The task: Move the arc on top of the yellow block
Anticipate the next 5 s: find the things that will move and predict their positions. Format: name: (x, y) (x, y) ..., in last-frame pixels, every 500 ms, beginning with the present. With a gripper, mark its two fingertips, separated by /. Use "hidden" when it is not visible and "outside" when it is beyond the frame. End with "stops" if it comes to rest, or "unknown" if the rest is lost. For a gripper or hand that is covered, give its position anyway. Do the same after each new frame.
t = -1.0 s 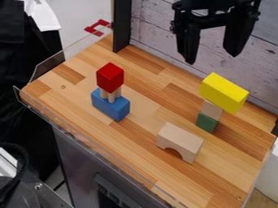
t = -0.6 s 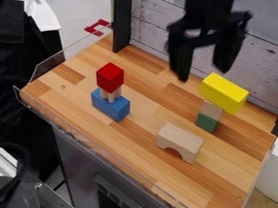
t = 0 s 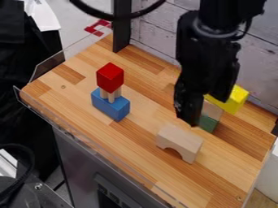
wooden arch block: (180, 142) (180, 142) (180, 142) (180, 142) (181, 142) (184, 132) (189, 93) (236, 34) (260, 46) (256, 66) (250, 68)
black robot gripper: (194, 125)/(222, 101) (193, 139)/(218, 117) (180, 144)/(203, 120) (175, 148)/(194, 125) (177, 146)/(193, 126) (180, 135)/(193, 121) (185, 95)/(201, 83) (229, 34)/(250, 21) (253, 45)/(274, 32) (248, 65)/(269, 53) (242, 68)/(263, 55)

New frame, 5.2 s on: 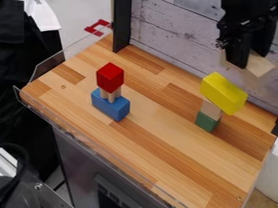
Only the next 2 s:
wooden arch block: (247, 68) (240, 71) (237, 78) (235, 80) (231, 79)
black robot gripper: (240, 67)/(260, 55) (232, 71)/(253, 59) (230, 78)/(249, 67) (227, 80)/(246, 69) (224, 79)/(242, 68)

